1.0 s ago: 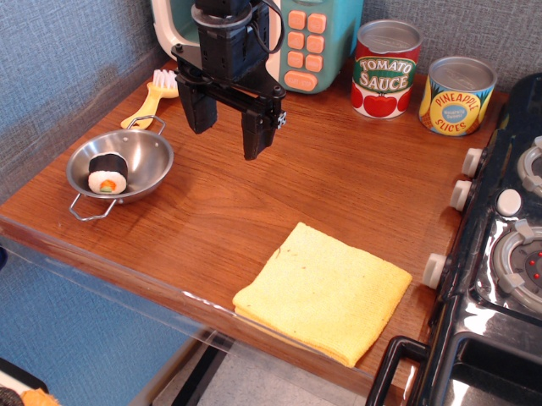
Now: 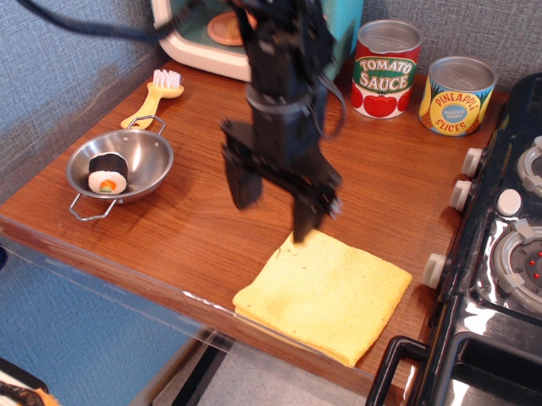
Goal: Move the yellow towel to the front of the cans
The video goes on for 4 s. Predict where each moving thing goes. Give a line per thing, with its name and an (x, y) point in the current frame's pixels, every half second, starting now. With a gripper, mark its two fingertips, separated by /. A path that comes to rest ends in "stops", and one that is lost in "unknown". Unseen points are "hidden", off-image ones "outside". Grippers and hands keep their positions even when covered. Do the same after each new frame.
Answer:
yellow towel: (323, 293) (323, 293) (324, 293) (345, 234) (367, 174) (375, 154) stops
black robot gripper: (243, 206)/(299, 242) (273, 266)/(334, 307) (281, 293)/(340, 331) (307, 234)/(363, 261) (333, 175)/(386, 192) (342, 155)/(393, 172) (370, 94)/(426, 111) (331, 76)/(389, 95) (256, 151)/(312, 176)

